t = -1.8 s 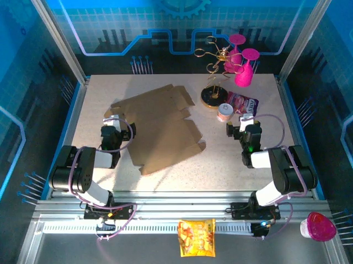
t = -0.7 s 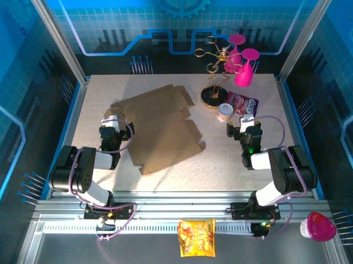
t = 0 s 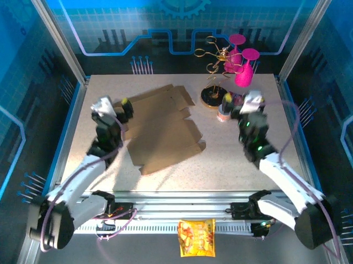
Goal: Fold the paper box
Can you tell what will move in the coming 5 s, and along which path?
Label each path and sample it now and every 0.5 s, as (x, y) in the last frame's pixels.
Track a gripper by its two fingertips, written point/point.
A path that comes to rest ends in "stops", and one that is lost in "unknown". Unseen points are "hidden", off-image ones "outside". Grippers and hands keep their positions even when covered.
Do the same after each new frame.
brown cardboard box: (157, 127) (157, 127) (157, 127) (159, 126) (156, 122) (156, 121) (156, 121) (156, 121) (156, 120) (155, 119) (156, 123)
robot's left gripper: (102, 106)/(123, 100) (128, 131)/(129, 130) (139, 153)/(139, 152) (143, 150)/(143, 150) (136, 142)/(138, 140) (134, 140)/(136, 137) (118, 137)/(122, 128) (119, 132)/(118, 122) (119, 126)/(118, 121) (118, 116)/(117, 115) (117, 117)/(117, 117)
robot's right gripper: (230, 96)/(253, 97) (201, 143)/(211, 149) (185, 162)/(192, 170) (178, 157)/(183, 165) (174, 153)/(178, 159) (174, 147)/(174, 148) (175, 142)/(175, 142) (187, 142)/(187, 143) (190, 142)/(191, 143) (187, 140)/(191, 149) (173, 144)/(179, 157)

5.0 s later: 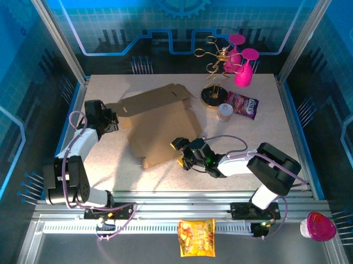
brown cardboard box: (156, 123) (156, 122) (156, 120) (160, 110) (166, 93) (169, 83) (170, 82) (172, 80) (169, 70) (167, 62) (165, 57)
robot's left gripper: (117, 117)/(117, 116) (115, 114)/(115, 113) (114, 113)/(114, 113) (110, 117)/(107, 104) (112, 89)/(118, 79) (133, 101)/(149, 106) (147, 90)/(164, 103) (159, 90)/(159, 91) (149, 78)/(149, 78) (131, 79)/(131, 79) (119, 78)/(120, 78)
robot's right gripper: (173, 144)/(178, 158) (168, 147)/(173, 161) (165, 148)/(166, 154) (167, 127)/(167, 127) (164, 94)/(164, 94) (160, 86)/(160, 86) (161, 85)/(161, 86) (162, 82)/(163, 83) (188, 57)/(195, 66) (227, 54)/(228, 69) (223, 51)/(222, 68)

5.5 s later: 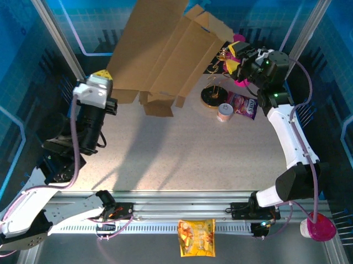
brown cardboard box: (164, 51) (161, 44) (157, 37) (154, 39) (142, 34) (140, 39) (141, 40) (151, 57) (169, 75) (179, 90) (157, 98)
robot's left gripper: (106, 72)/(107, 72) (100, 61)/(101, 61) (99, 62)/(100, 62) (96, 64)/(96, 64) (85, 67)/(86, 67) (79, 69)/(80, 69) (81, 69)/(81, 69) (75, 90)/(97, 86) (60, 97)/(78, 89) (81, 94)/(96, 86) (85, 103)/(97, 92)
robot's right gripper: (230, 47)/(227, 60) (224, 67)/(229, 68) (214, 63)/(217, 60) (200, 59)/(203, 55) (194, 52)/(196, 48) (186, 48)/(187, 44) (186, 46)/(186, 46) (210, 54)/(210, 54) (207, 84)/(208, 83) (198, 86)/(198, 86) (174, 89)/(174, 89)

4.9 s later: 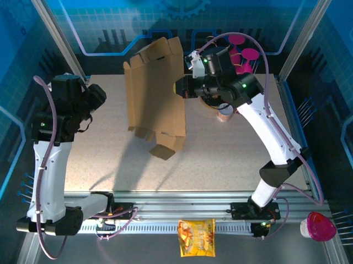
brown cardboard box: (157, 96) (159, 105) (161, 114) (163, 123) (162, 118) (162, 116) (161, 120) (159, 122) (158, 122) (158, 125) (158, 127)
robot's left gripper: (87, 103)/(98, 93) (99, 101)/(107, 91) (128, 105)/(129, 93) (127, 94)/(123, 80) (127, 103)/(123, 90) (126, 103)/(123, 90) (128, 98)/(126, 90) (128, 102)/(125, 90) (130, 103)/(127, 91) (112, 106)/(107, 90) (112, 104)/(119, 96)
robot's right gripper: (175, 89)/(175, 89) (178, 97)/(178, 97) (187, 97)/(187, 97) (178, 93)/(178, 92) (160, 88)/(160, 87) (160, 89)/(160, 88) (161, 93)/(161, 93) (161, 96)/(161, 95) (162, 95)/(162, 95) stops

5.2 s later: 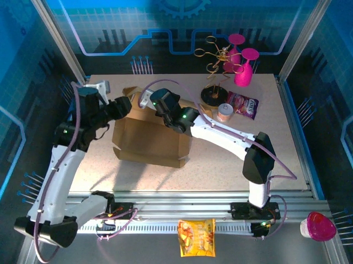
brown cardboard box: (158, 128) (158, 129) (158, 129) (165, 135) (172, 141) (172, 141) (172, 141) (172, 139) (172, 137) stops
robot's left gripper: (116, 105)/(128, 101) (114, 106)/(132, 111) (119, 103)/(123, 104) (124, 116)/(124, 116) (125, 126)/(125, 126) (125, 125)/(126, 125) (126, 126)/(126, 126) (125, 126)/(126, 126) (112, 118)/(123, 114) (122, 111)/(128, 103) (130, 117)/(136, 108)
robot's right gripper: (164, 96)/(165, 95) (164, 98)/(165, 97) (163, 98)/(164, 98) (161, 102)/(162, 100) (157, 120)/(163, 106) (167, 113)/(184, 111) (172, 103)/(177, 115) (170, 111)/(170, 111) (172, 108)/(172, 109) stops

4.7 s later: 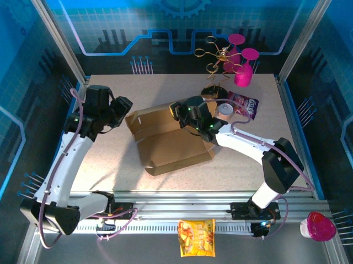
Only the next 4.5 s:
brown cardboard box: (172, 135) (173, 135) (173, 135) (174, 134) (178, 132) (183, 129) (185, 129) (185, 130) (186, 134) (189, 140)
robot's left gripper: (124, 114)/(130, 105) (134, 116)/(139, 108) (133, 119)/(139, 111) (139, 112)/(139, 112) (108, 114)/(110, 108) (130, 137)/(130, 135) (146, 132)/(146, 128) (151, 130)/(151, 124) (153, 136)/(154, 131) (146, 144)/(148, 141)
robot's right gripper: (171, 107)/(171, 107) (170, 108)/(170, 108) (170, 107)/(170, 107) (171, 106)/(171, 106) (179, 102)/(179, 102) (185, 98)/(185, 99) (186, 98)/(186, 98) (188, 96)/(188, 96) (188, 100)/(188, 100) (189, 110)/(189, 111)

